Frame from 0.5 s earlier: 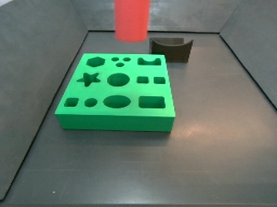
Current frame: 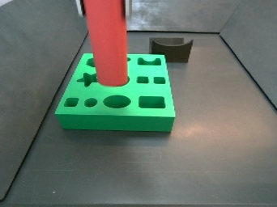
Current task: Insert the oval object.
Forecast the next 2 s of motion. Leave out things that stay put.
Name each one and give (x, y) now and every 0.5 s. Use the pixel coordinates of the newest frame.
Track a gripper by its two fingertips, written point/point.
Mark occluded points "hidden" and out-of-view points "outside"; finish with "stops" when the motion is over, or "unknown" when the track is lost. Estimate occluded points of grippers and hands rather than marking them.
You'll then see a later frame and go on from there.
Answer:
red oval peg: (108, 35) (110, 51) (112, 65) (113, 72) (113, 79)
robot gripper: (84, 16)/(127, 18) (88, 36)/(128, 39) (92, 53)/(129, 57) (94, 63)/(129, 67) (97, 72)/(130, 77)

